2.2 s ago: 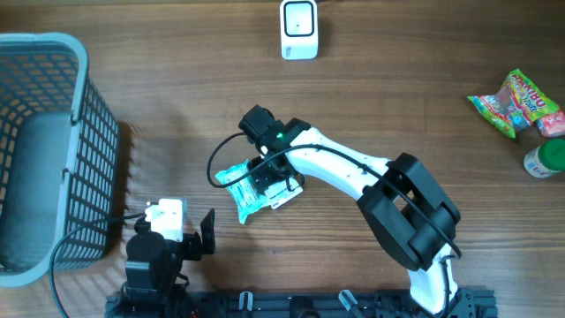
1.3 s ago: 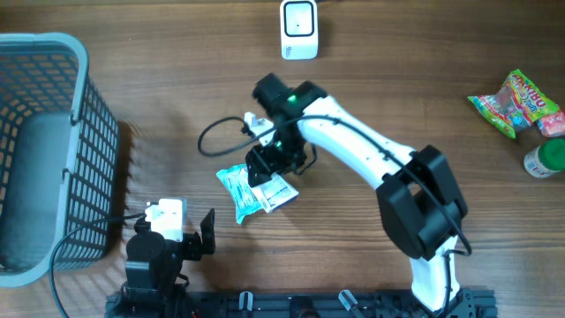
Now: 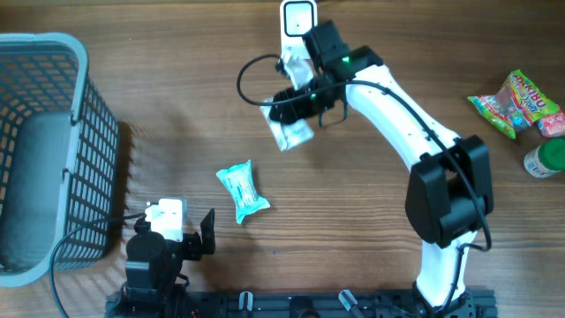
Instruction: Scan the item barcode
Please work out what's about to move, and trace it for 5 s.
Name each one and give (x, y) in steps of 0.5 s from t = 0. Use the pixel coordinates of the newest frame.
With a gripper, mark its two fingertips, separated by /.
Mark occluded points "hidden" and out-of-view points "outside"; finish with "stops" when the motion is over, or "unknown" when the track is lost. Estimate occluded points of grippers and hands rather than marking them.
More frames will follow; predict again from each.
white and blue sachet: (287, 124) (290, 65) (288, 74) (286, 82) (300, 103) (315, 133) (314, 133) (314, 101) (320, 24) hidden (305, 5)
robot's right gripper: (270, 121)/(288, 114) (297, 8)/outside (267, 64)/(303, 43) (265, 75)/(300, 62) (288, 102)/(308, 95) (291, 132)/(328, 122) (292, 126)/(322, 116) (299, 119)/(314, 112) (300, 19)/(314, 4) outside outside

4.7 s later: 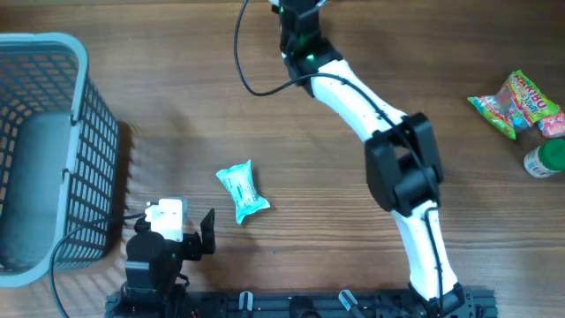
white and blue sachet: hidden (305, 5) (354, 4) (514, 49) (482, 72) stops
teal wipes packet: (243, 191) (243, 191) (243, 191) (243, 191) (243, 191) (243, 191) (250, 173) (257, 155) (264, 128) (271, 103) (278, 77)
robot's right gripper: outside (277, 1)/outside outside (501, 46)/(520, 40) (417, 41)/(461, 47) (230, 176)/(265, 160) (244, 191)/(251, 189) (262, 167)/(262, 168) (266, 135)/(266, 136) (299, 146)/(299, 147) (295, 120)/(296, 121)

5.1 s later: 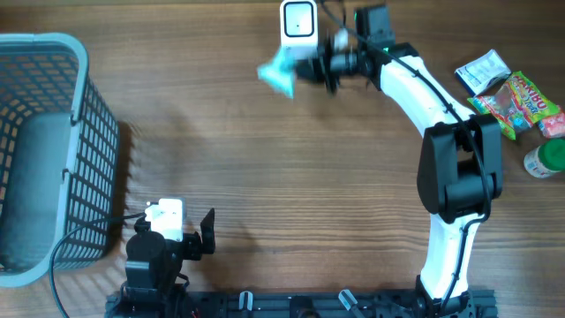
teal wipes packet: (279, 72) (302, 73) (324, 74) (353, 80) (405, 110) (458, 139) (500, 163) stops
robot's right gripper: (287, 67)/(287, 69) (291, 22)/(291, 24) (287, 32)/(287, 33) (393, 102)/(394, 104) (489, 151)/(489, 152) (506, 140)/(504, 168) (519, 80)/(531, 132) (535, 112)/(554, 167) (510, 118)/(547, 140) (455, 148)/(494, 154) (428, 156)/(469, 164)

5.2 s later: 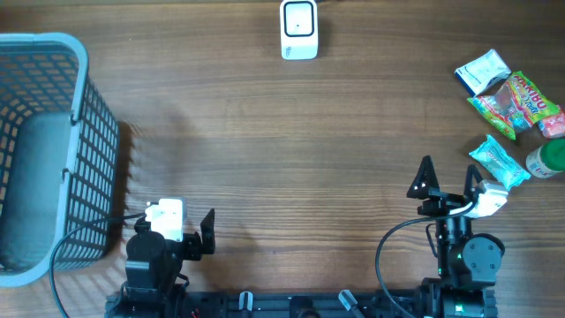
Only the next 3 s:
robot's left gripper: (168, 208)/(212, 211) (168, 208)/(212, 211) (168, 208)/(212, 211) (162, 173)/(210, 180) (159, 166)/(206, 171) stops
robot's right gripper: (427, 157)/(469, 165) (416, 161)/(465, 161) stops

